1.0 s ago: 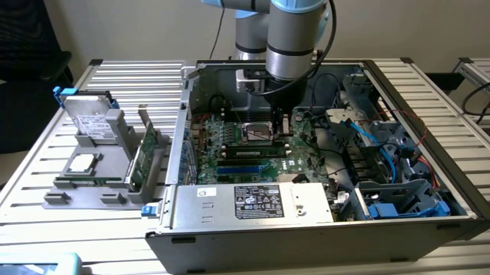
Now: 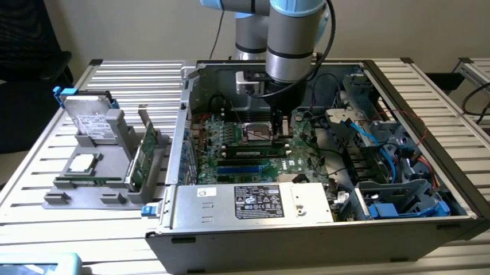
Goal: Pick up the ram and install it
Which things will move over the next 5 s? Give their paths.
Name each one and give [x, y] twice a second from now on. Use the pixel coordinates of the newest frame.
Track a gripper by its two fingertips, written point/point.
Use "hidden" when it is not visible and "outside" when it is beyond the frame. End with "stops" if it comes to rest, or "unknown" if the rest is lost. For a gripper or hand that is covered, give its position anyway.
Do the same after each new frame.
gripper: [276, 147]/[276, 147] [276, 148]/[276, 148] [276, 148]/[276, 148] [275, 143]/[275, 144] [265, 143]/[265, 143] [255, 143]/[255, 144] [244, 144]/[244, 144] [239, 145]/[239, 145] [237, 147]/[237, 147] stops

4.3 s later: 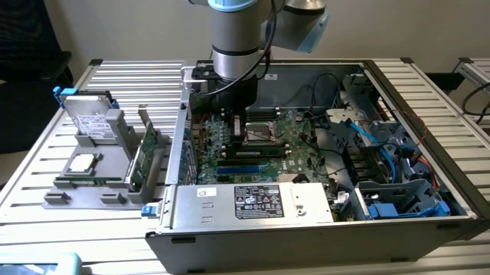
gripper: [236, 147]/[236, 147] [236, 148]/[236, 148] [235, 149]/[235, 150] [235, 149]/[235, 150] [239, 145]/[239, 145] [249, 144]/[249, 145] [257, 144]/[257, 144] stops

